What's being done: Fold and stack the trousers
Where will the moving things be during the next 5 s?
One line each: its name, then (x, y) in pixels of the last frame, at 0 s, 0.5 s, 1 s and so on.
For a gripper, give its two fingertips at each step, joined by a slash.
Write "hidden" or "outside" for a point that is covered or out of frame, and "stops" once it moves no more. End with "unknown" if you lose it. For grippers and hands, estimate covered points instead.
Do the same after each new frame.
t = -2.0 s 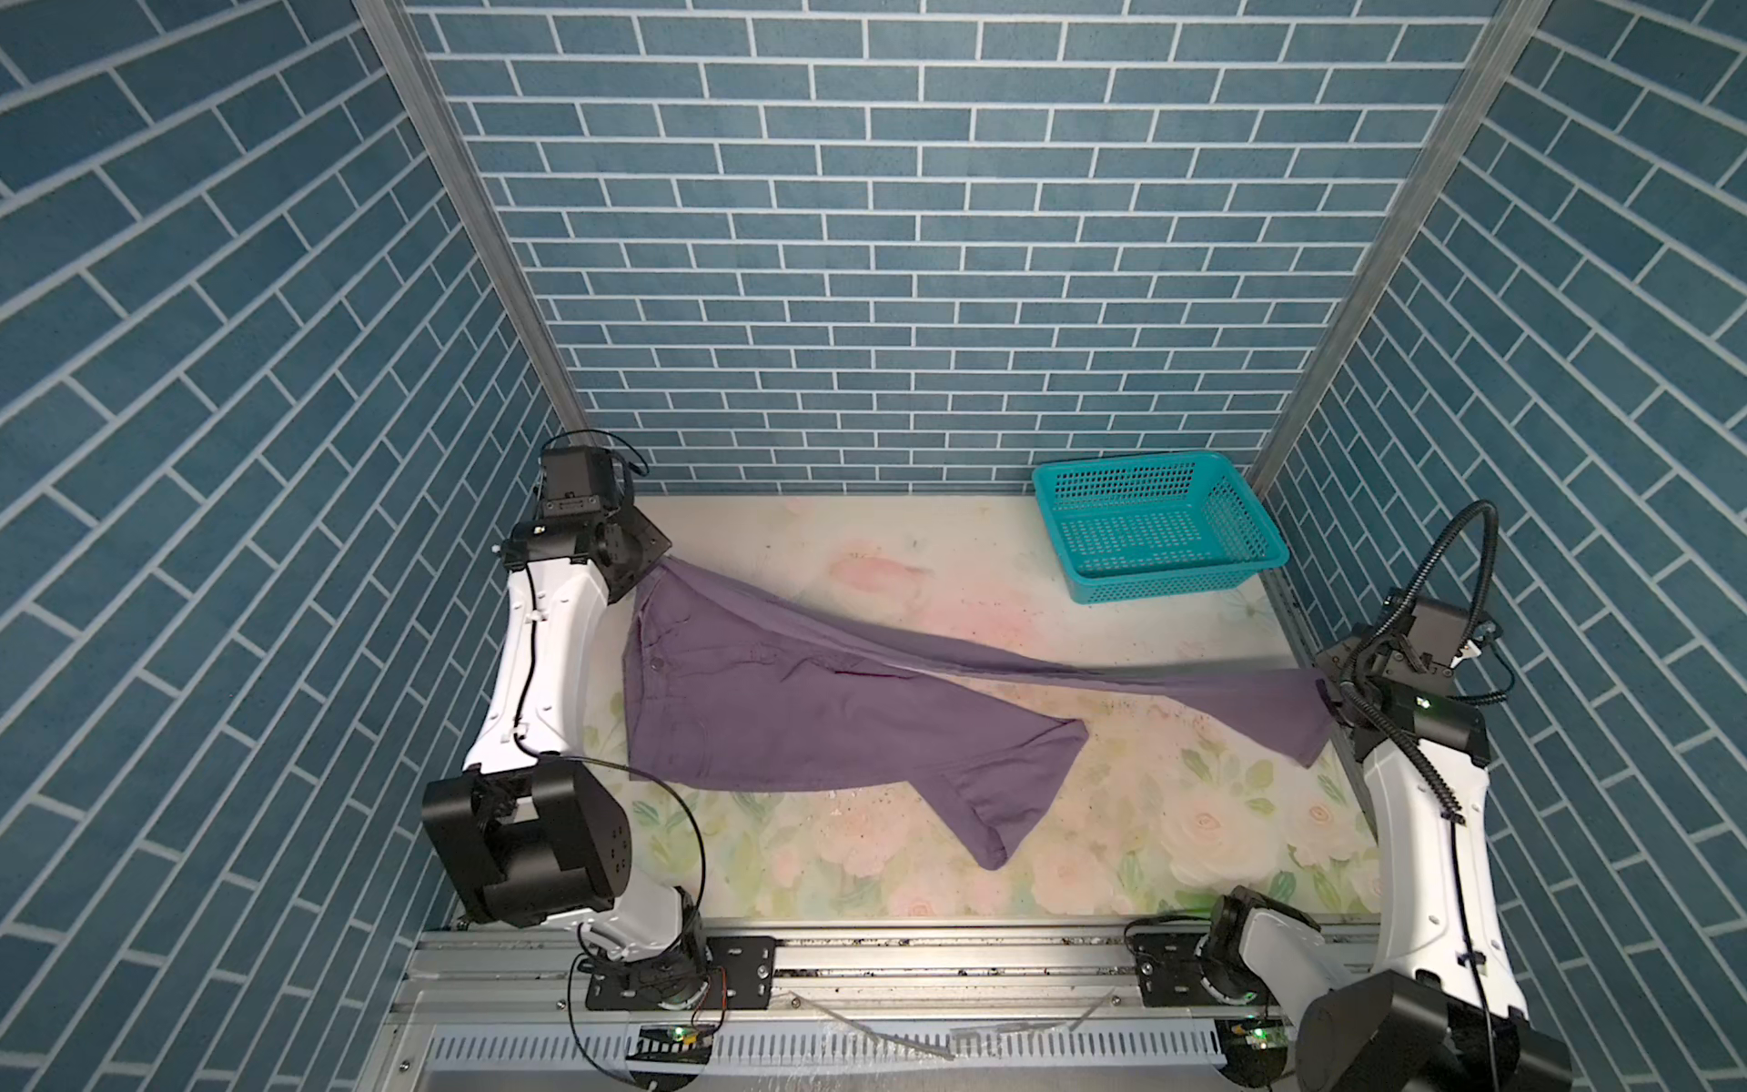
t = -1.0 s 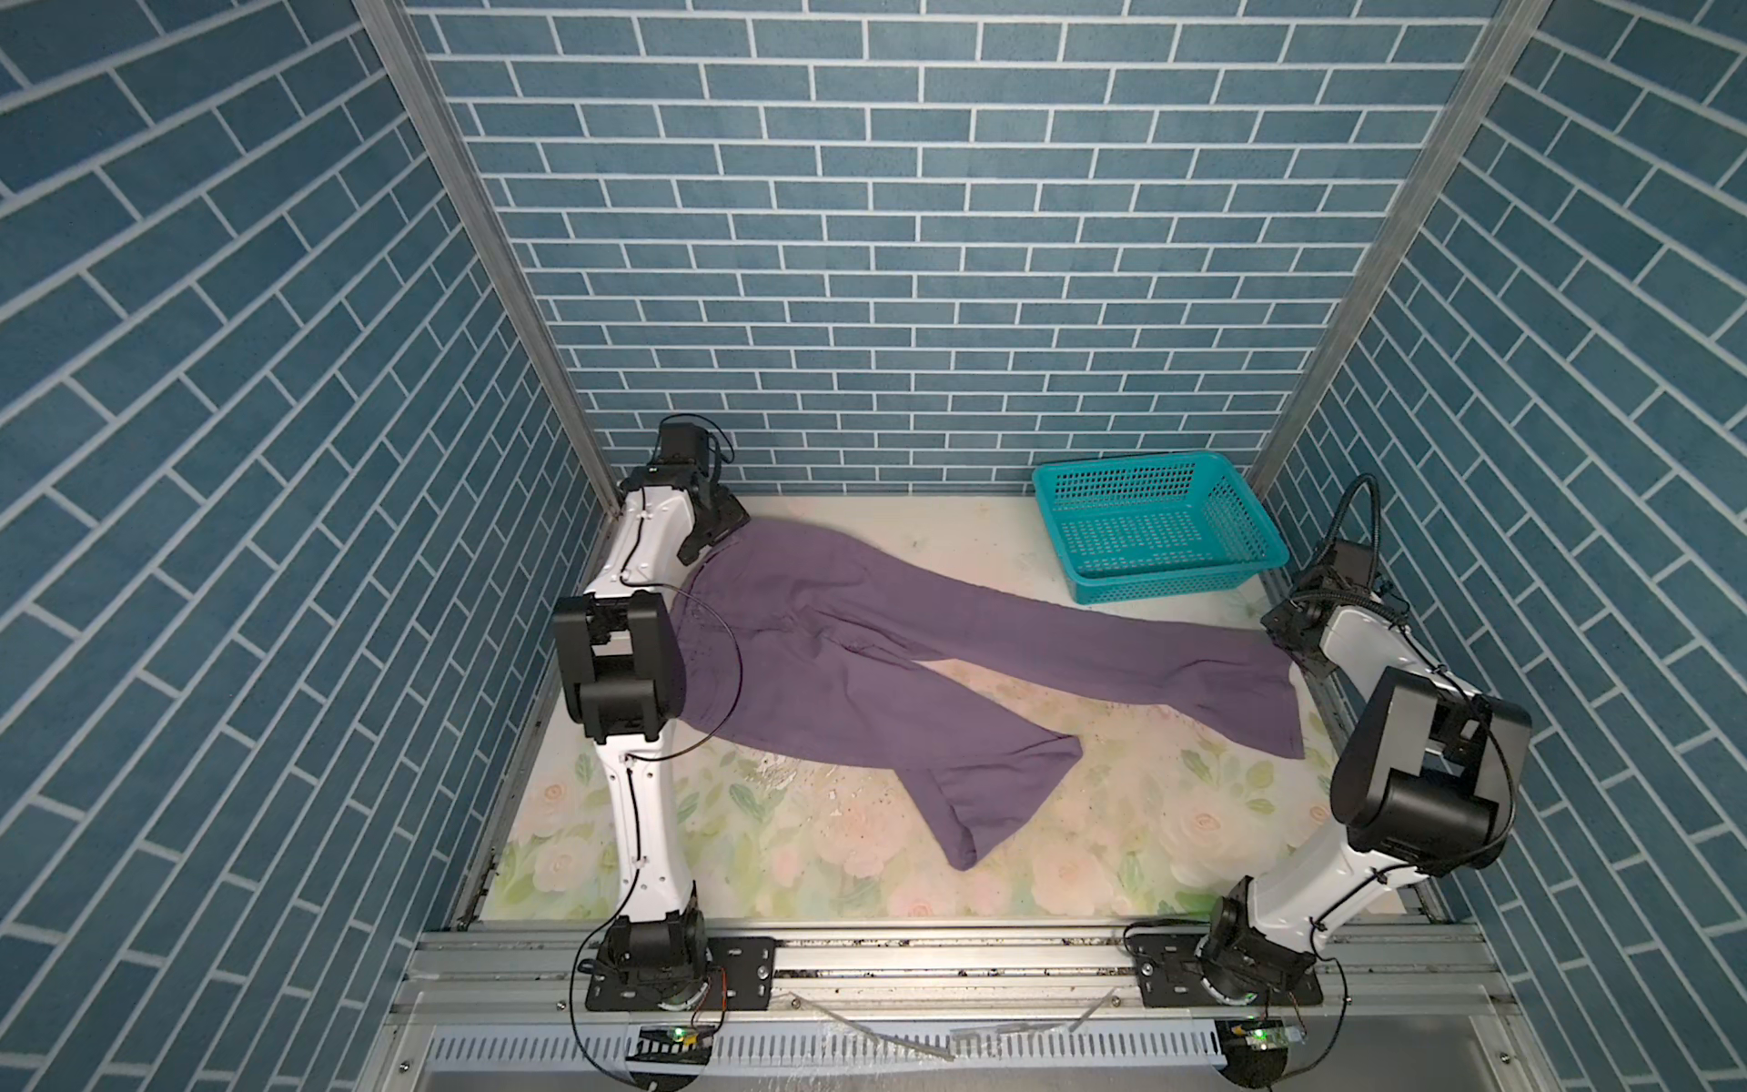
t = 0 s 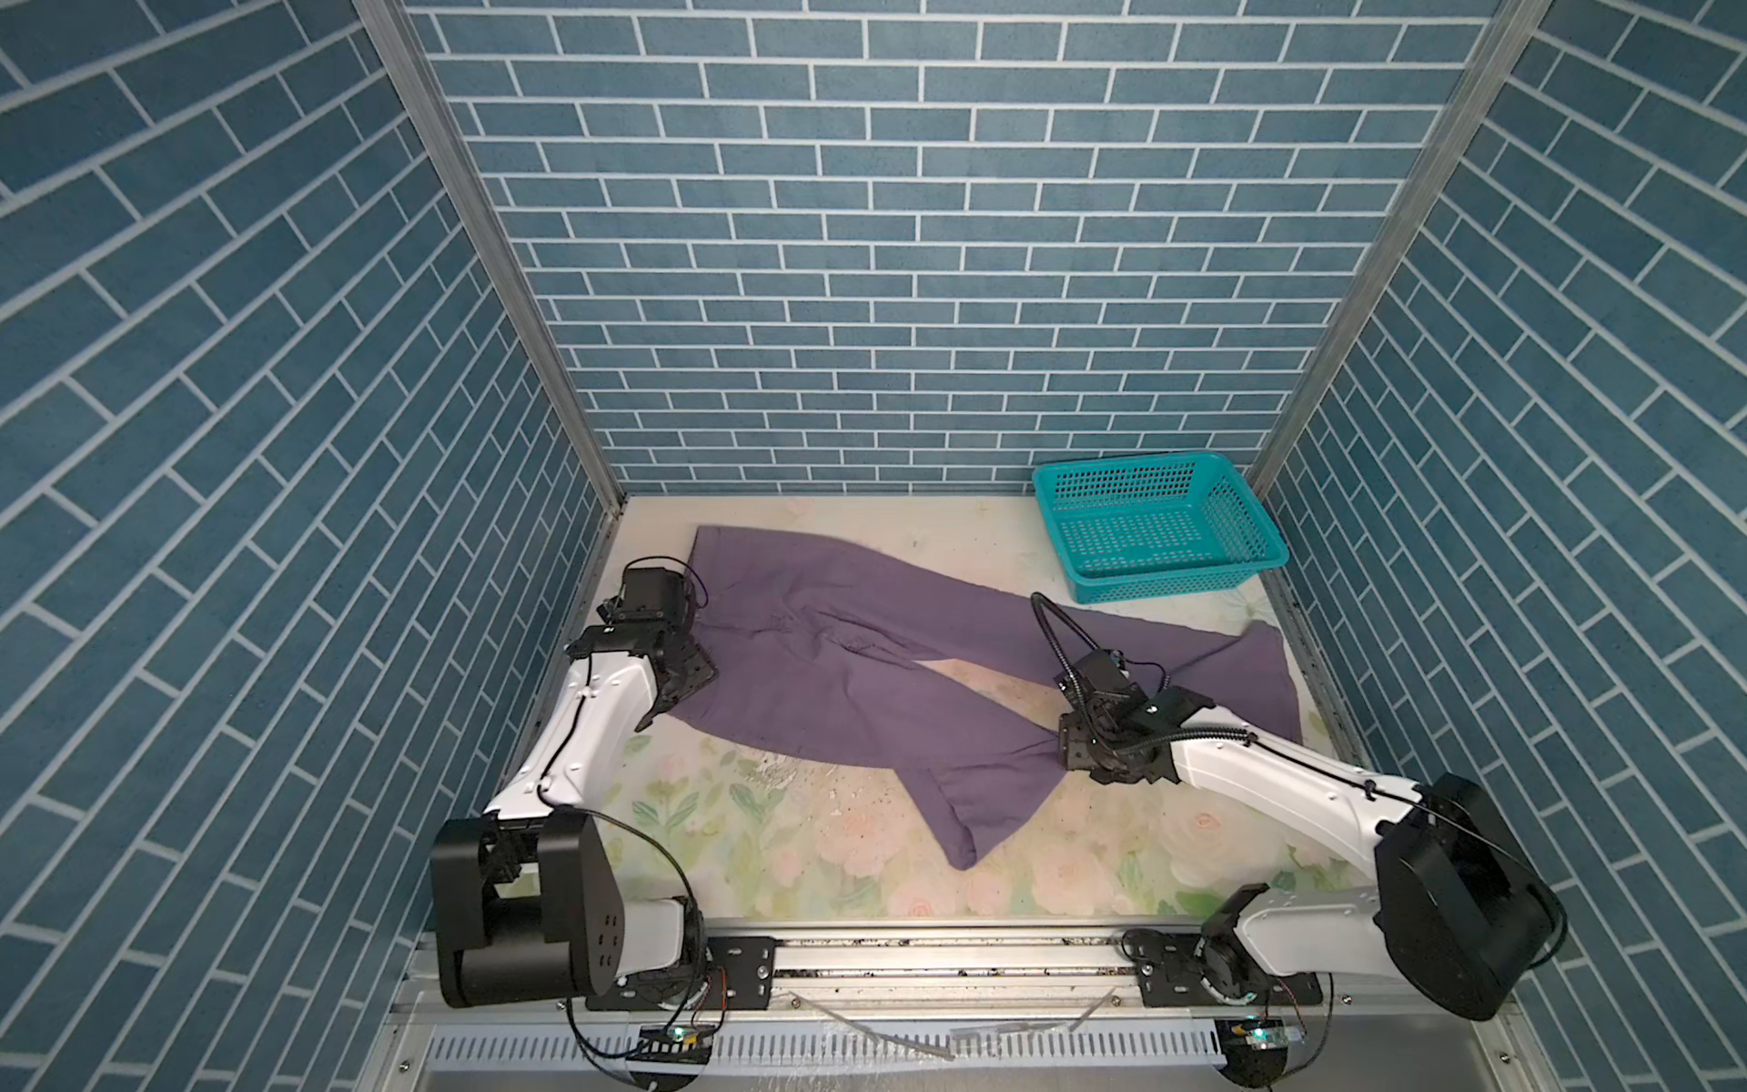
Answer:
purple trousers: (912, 666) (912, 666) (912, 649) (925, 651) (925, 663) (920, 666) (920, 666) (922, 673) (924, 692) (925, 710) (925, 716)
robot's left gripper: (650, 705)/(695, 674) (667, 712)/(701, 686) (677, 706)/(677, 705) (670, 704)/(670, 704) (650, 723)/(693, 686) (662, 722)/(693, 695) (676, 706)/(685, 698) (671, 696)/(674, 693) (622, 688)/(625, 685) (607, 709)/(610, 706) (593, 721)/(628, 677)
robot's right gripper: (1069, 745)/(1118, 750) (1037, 747)/(1081, 755) (1044, 654)/(1045, 654) (984, 668)/(985, 667) (962, 721)/(995, 707) (1022, 701)/(1058, 701) (1030, 716)/(1038, 717) (1066, 696)/(1066, 696) (1241, 686)/(1241, 686) (1248, 751)/(1289, 776) (1160, 722)/(1203, 736)

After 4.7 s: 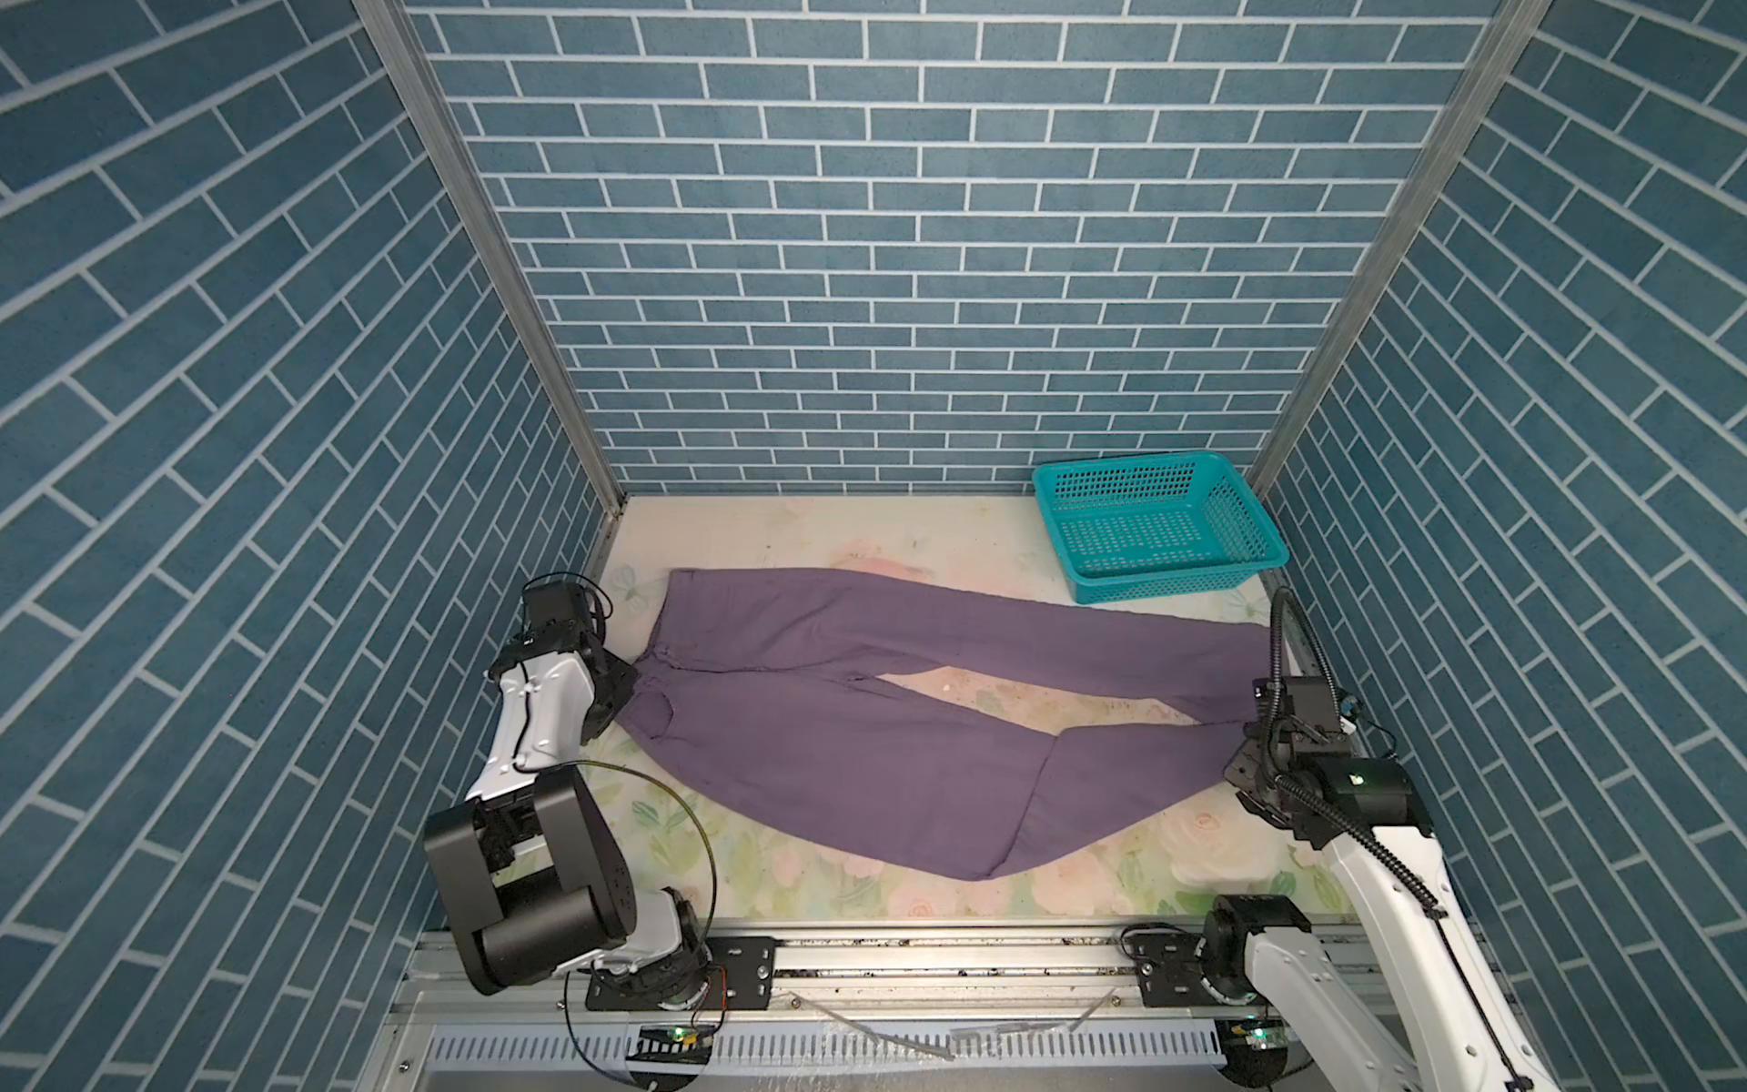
robot's left gripper: (600, 717)/(611, 703) (605, 711)/(646, 666) (642, 705)/(684, 668) (649, 710)/(690, 672) (650, 711)/(693, 671) (659, 725)/(697, 689) stops
robot's right gripper: (1248, 763)/(1290, 794) (1103, 725)/(1149, 734) (1070, 726)/(1093, 730) (1088, 692)/(1089, 692) (1046, 733)/(1077, 733) (1093, 703)/(1093, 703) (1202, 787)/(1203, 788) (1064, 732)/(1100, 736) (1075, 729)/(1076, 729) (1200, 771)/(1201, 771) (1226, 797)/(1260, 829)

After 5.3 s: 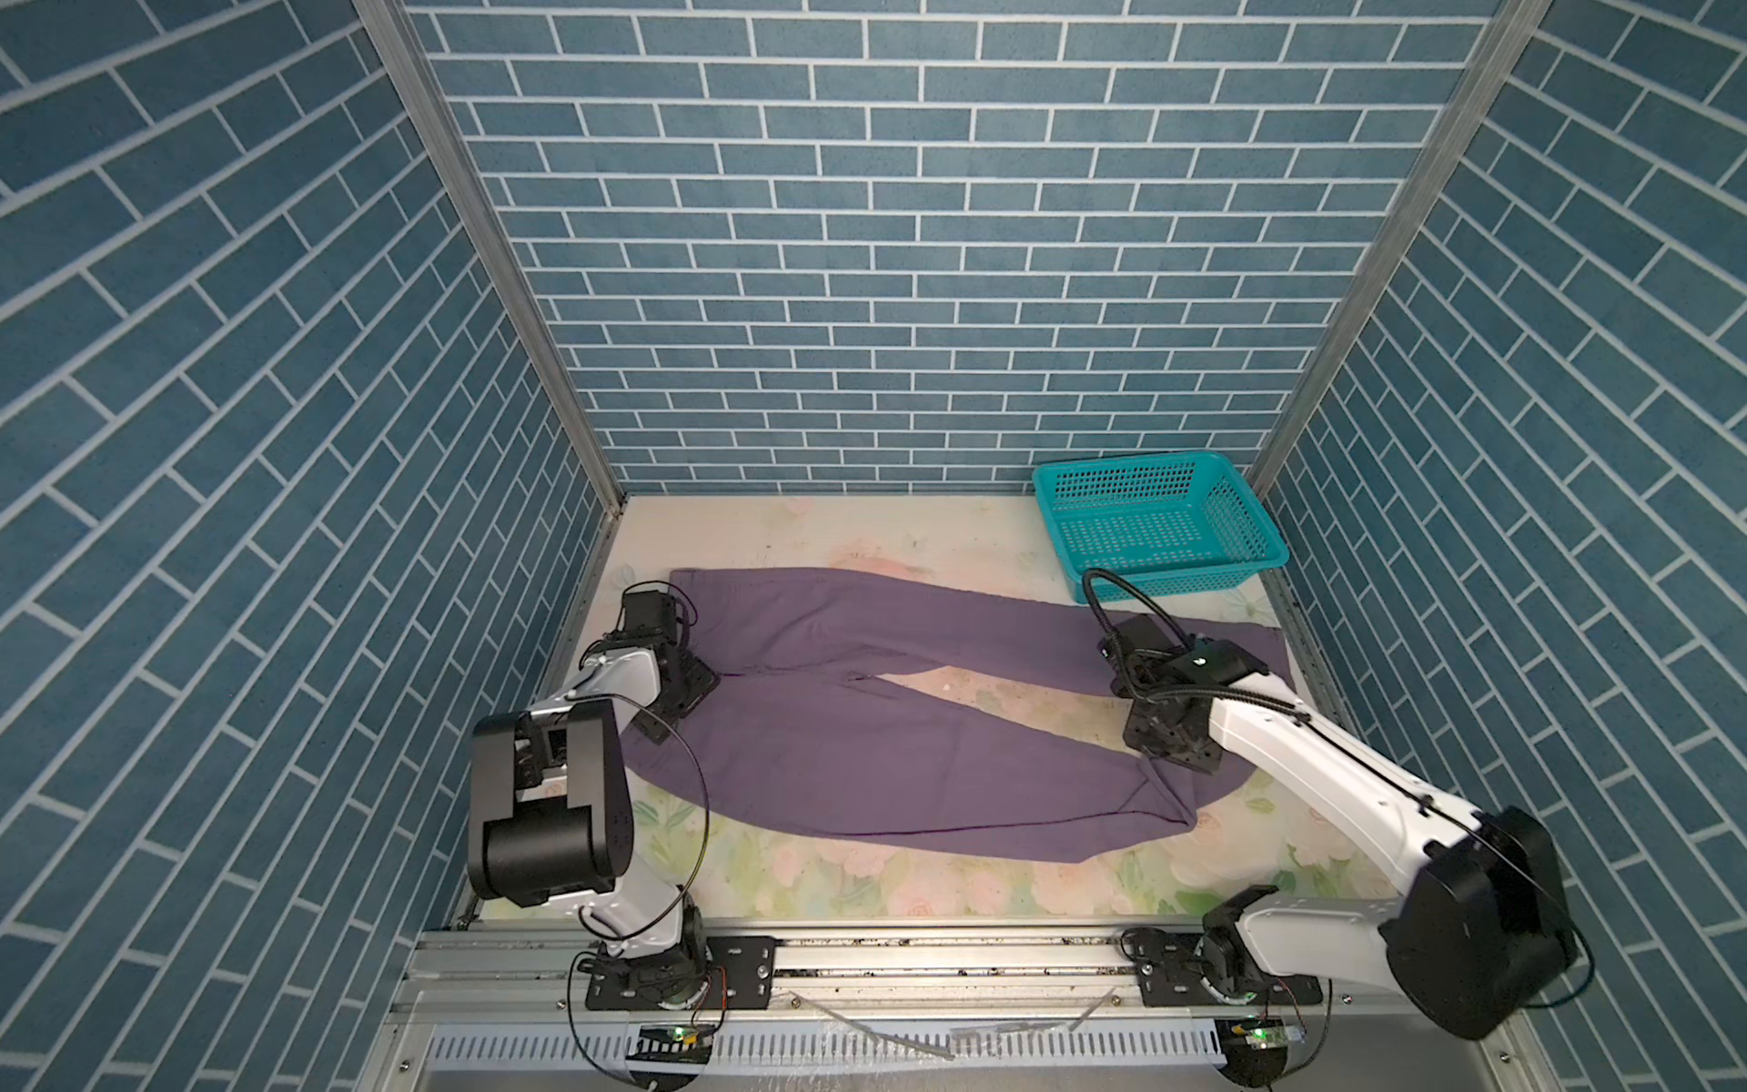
purple trousers: (925, 715) (925, 715) (922, 716) (917, 731) (917, 743) (916, 743) (914, 743) stops
robot's left gripper: (668, 723)/(703, 687) (661, 729)/(705, 688) (655, 718)/(659, 712) (612, 741)/(613, 738) (610, 734)/(631, 702) (697, 686)/(733, 656) (733, 671)/(774, 644) (735, 666)/(773, 643) (738, 664)/(746, 659) (724, 675)/(739, 666) (705, 693)/(720, 683)
robot's right gripper: (1154, 737)/(1197, 751) (1137, 751)/(1157, 757) (1183, 664)/(1184, 664) (1316, 725)/(1320, 728) (1267, 769)/(1287, 786) (1146, 725)/(1175, 738) (1136, 706)/(1147, 710) (1170, 706)/(1170, 706) (1158, 721)/(1181, 730) (1139, 688)/(1162, 696) (1177, 687)/(1177, 687)

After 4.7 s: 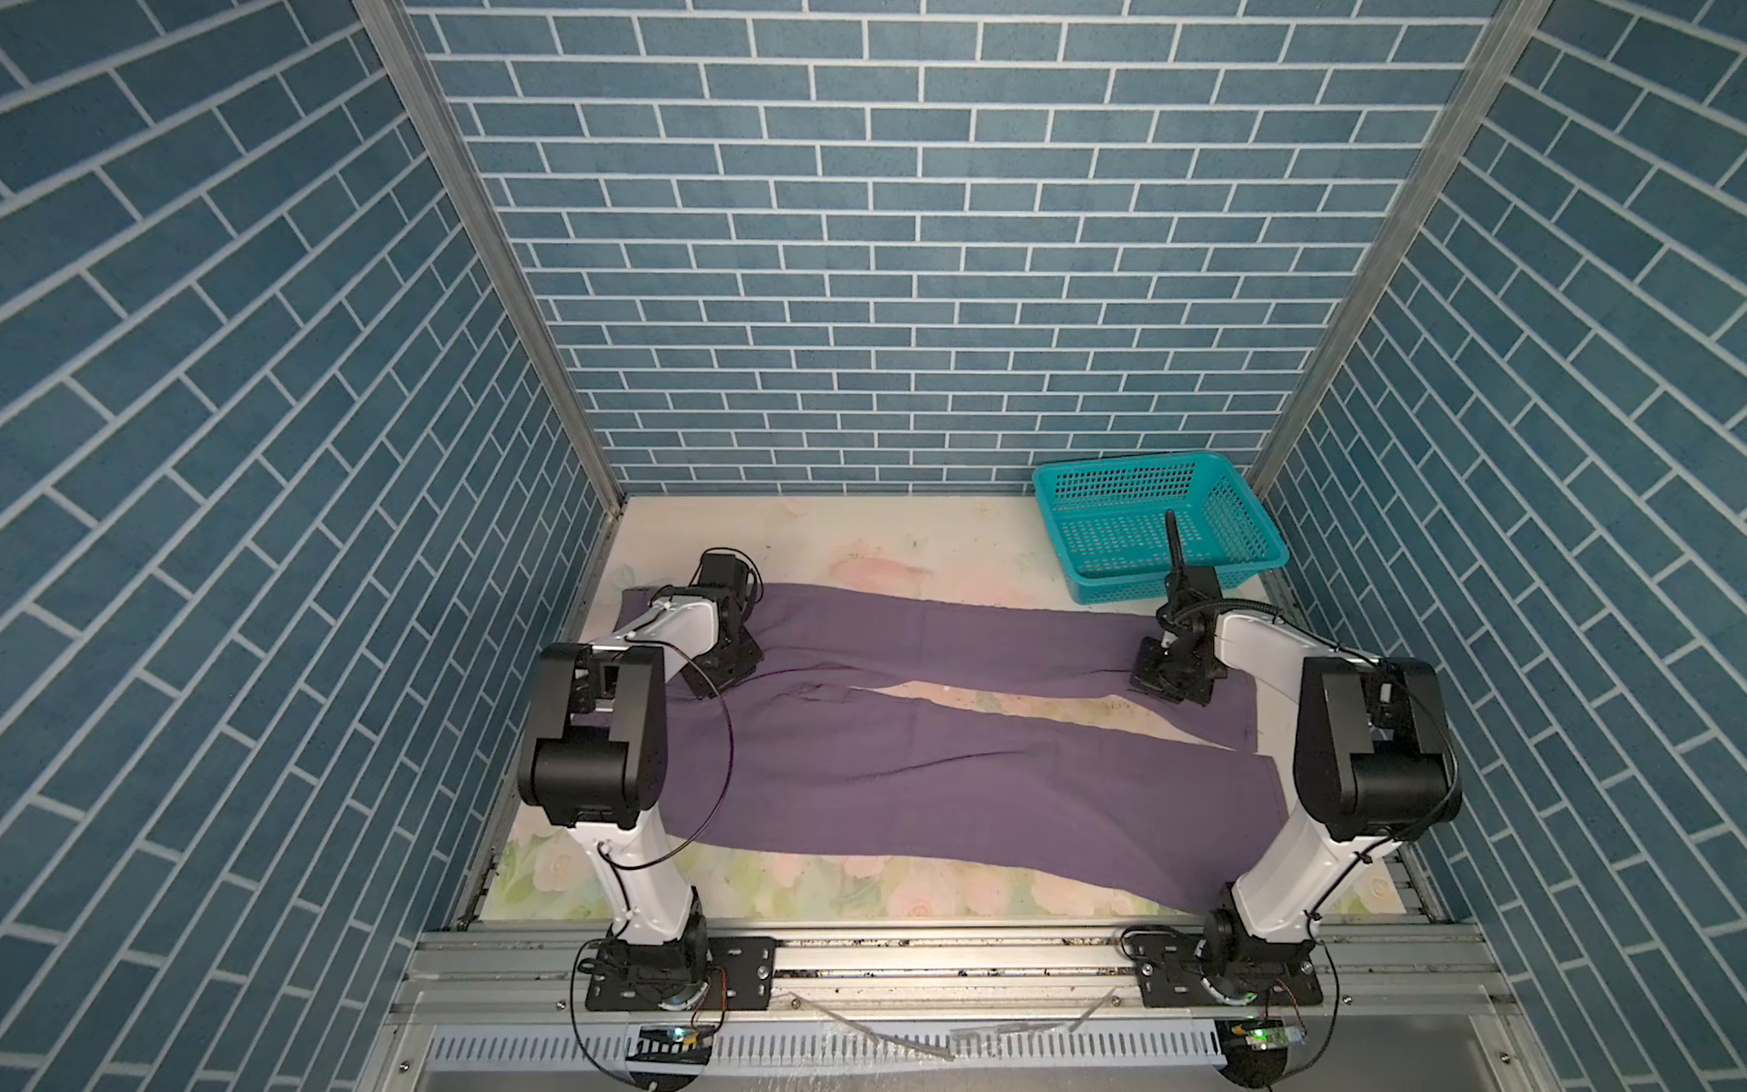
purple trousers: (914, 743) (896, 755) (882, 762) stops
robot's left gripper: (718, 686)/(734, 676) (693, 706)/(697, 702) (687, 718)/(720, 696) (776, 700)/(805, 695) (819, 674)/(850, 671) (850, 643)/(852, 643) (857, 659)/(903, 664) (894, 680)/(943, 693) (921, 675)/(954, 688) (945, 660)/(947, 661) (944, 621)/(946, 621)
robot's right gripper: (1147, 690)/(1147, 690) (1202, 693)/(1202, 693) (1116, 702)/(1140, 708) (1078, 695)/(1102, 698) (1067, 667)/(1089, 670) (1075, 661)/(1099, 663) (1075, 687)/(1103, 688) (1083, 681)/(1083, 681) (1105, 680)/(1105, 680) (1130, 687)/(1130, 688) (1128, 685)/(1129, 685)

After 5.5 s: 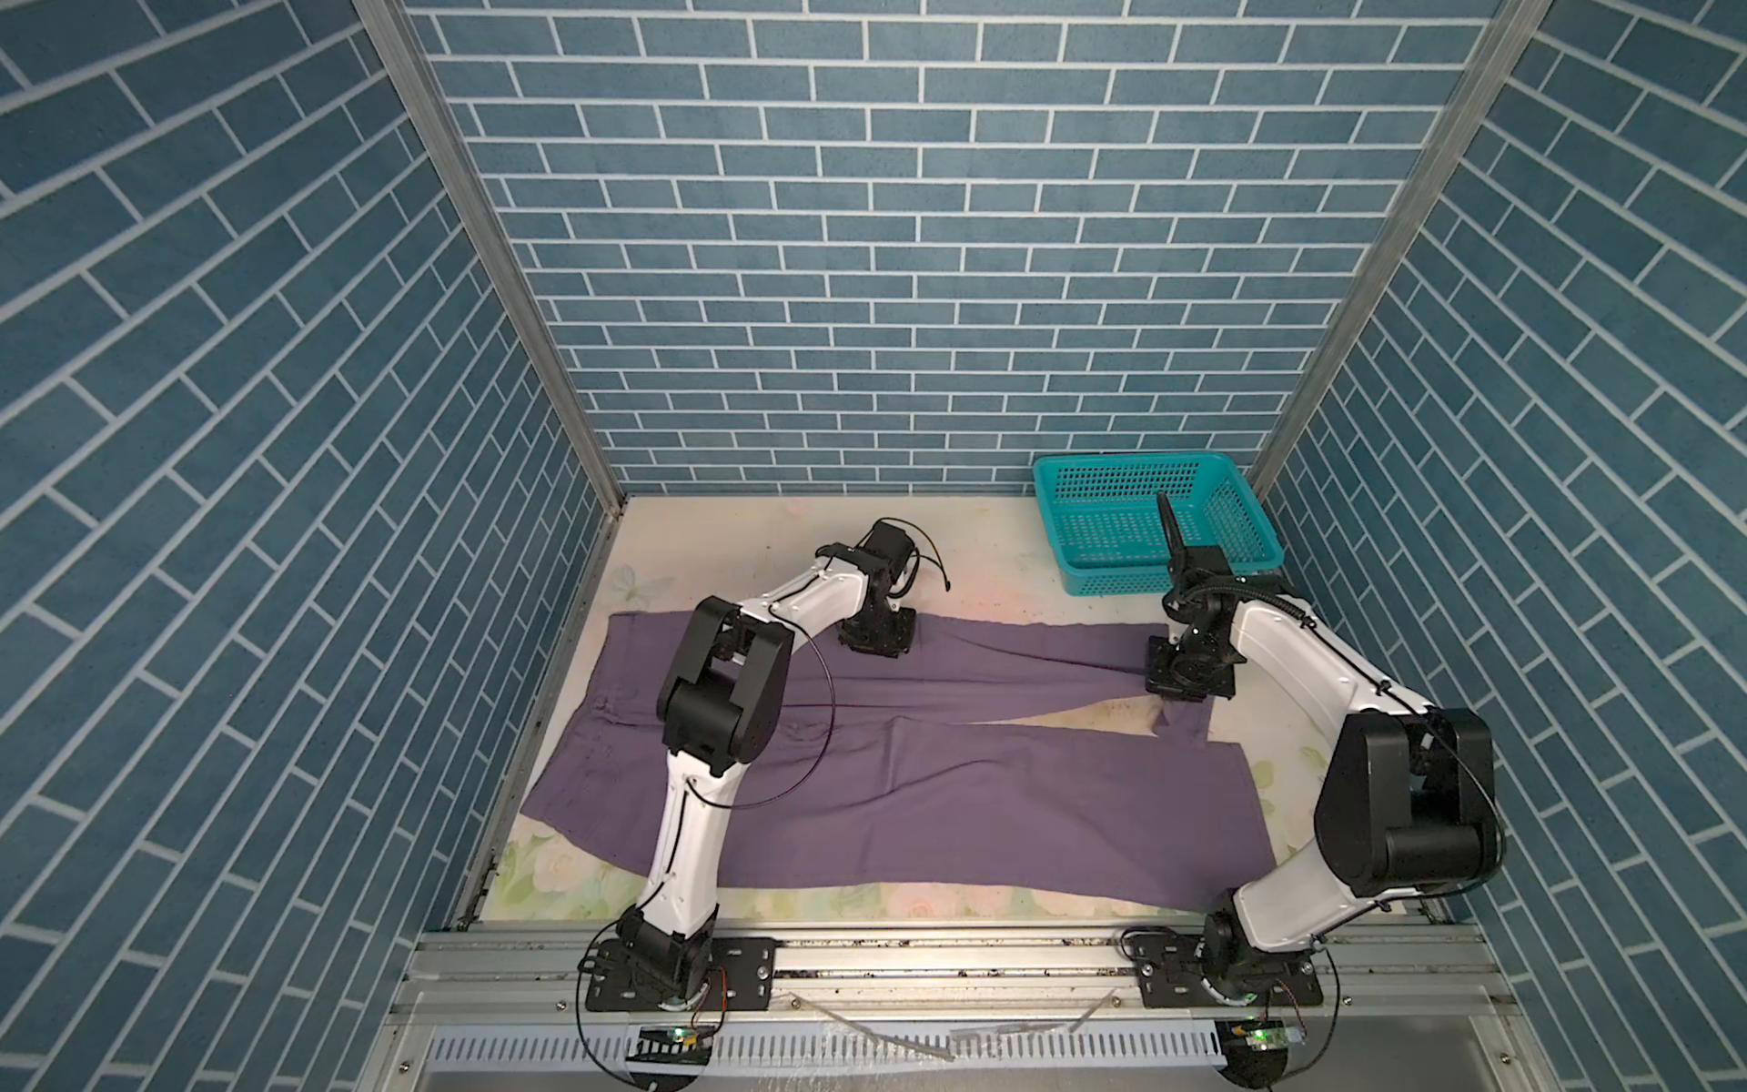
robot's left gripper: (888, 651)/(899, 653) (775, 647)/(827, 642) (723, 672)/(767, 656) (695, 662)/(733, 643) (685, 664)/(718, 647) (685, 664)/(718, 647) (684, 665)/(717, 649) (674, 669)/(714, 649) (774, 617)/(788, 615) (914, 686)/(956, 699) (955, 693)/(1002, 708)
robot's right gripper: (1166, 695)/(1167, 695) (1156, 686)/(1210, 704) (1183, 722)/(1211, 741) (1179, 707)/(1215, 733) (1202, 715)/(1216, 724) (1196, 723)/(1199, 725) (1271, 682)/(1271, 682) (1260, 692)/(1287, 714) (1162, 666)/(1162, 666) (1116, 690)/(1116, 690) (1119, 662)/(1119, 662)

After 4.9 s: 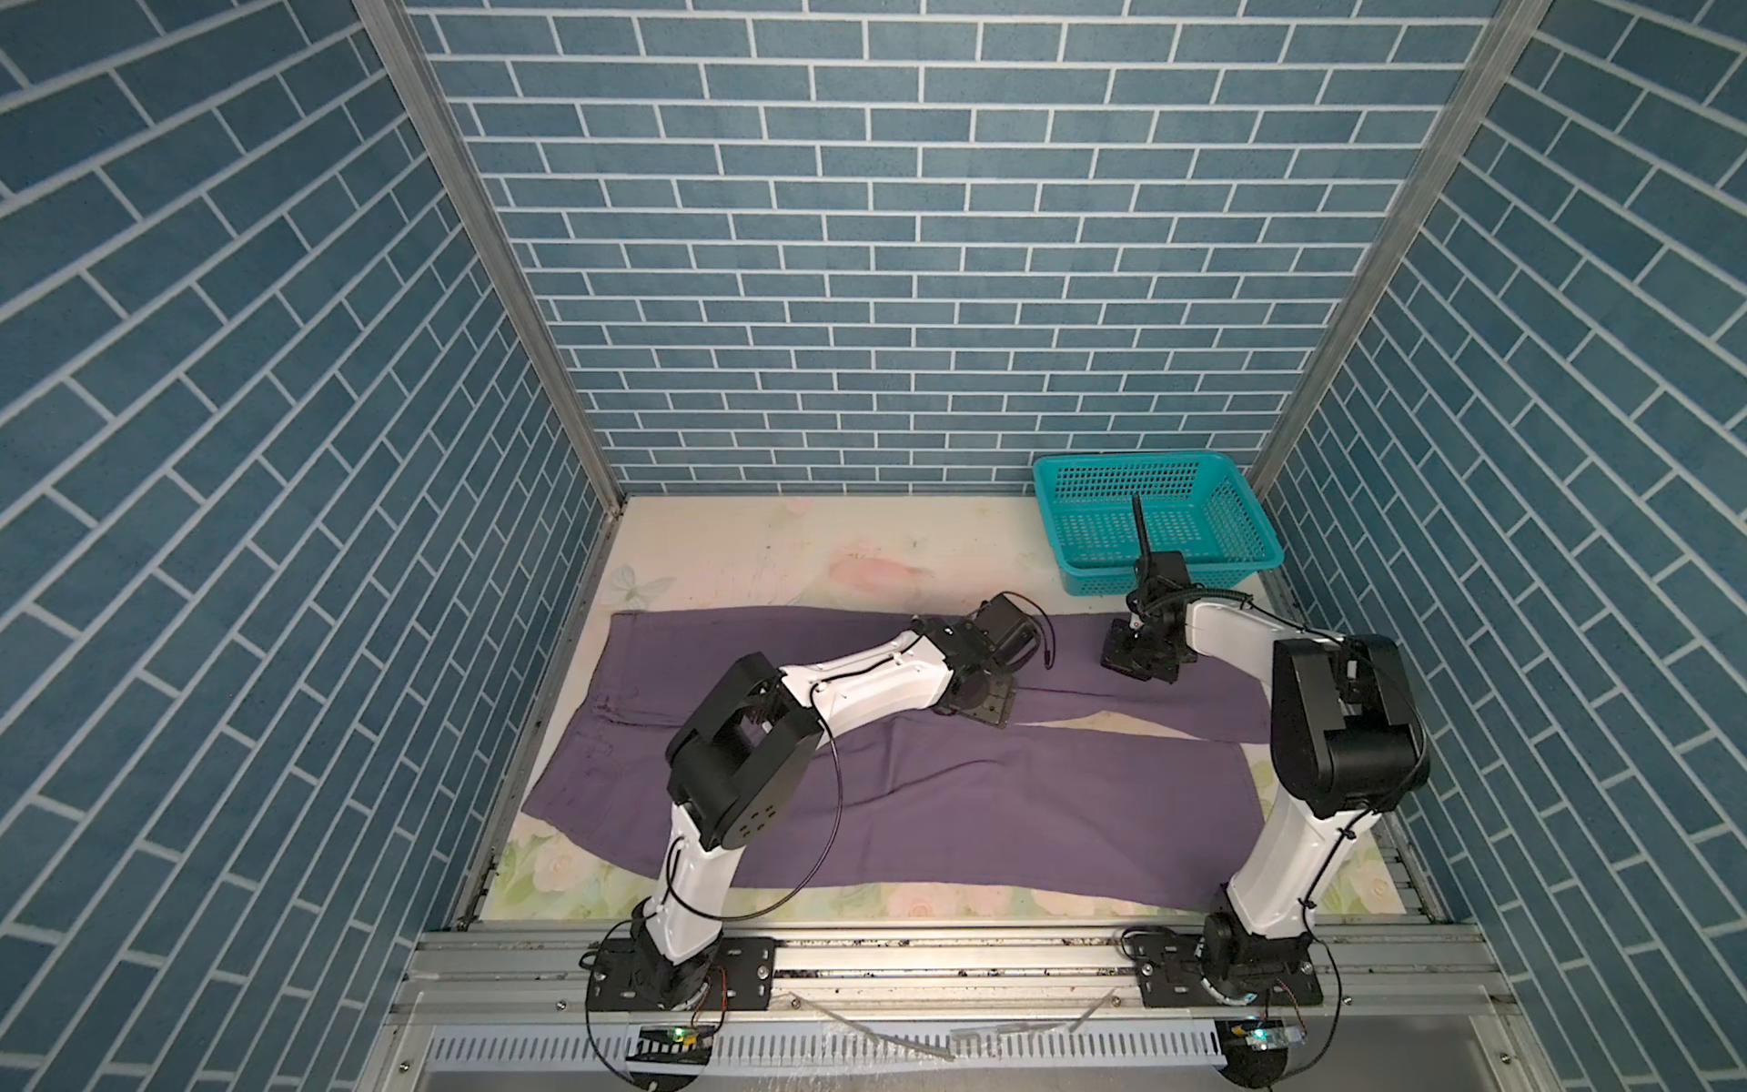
robot's left gripper: (952, 691)/(999, 706) (962, 712)/(994, 724) (960, 743)/(982, 752) (954, 746)/(976, 756) (934, 732)/(948, 738) (921, 735)/(935, 740) (920, 736)/(946, 745) (979, 722)/(1019, 745) (994, 707)/(1040, 734) (1007, 723)/(1008, 724) (992, 697)/(1018, 711)
robot's right gripper: (1117, 667)/(1117, 667) (1121, 652)/(1121, 652) (1122, 651)/(1122, 651) (1136, 671)/(1136, 671) (1118, 718)/(1118, 718) (1108, 705)/(1108, 705) (1114, 697)/(1114, 697) (1115, 674)/(1115, 674) (1115, 678)/(1115, 678) (1126, 680)/(1126, 680) (1154, 699)/(1154, 699)

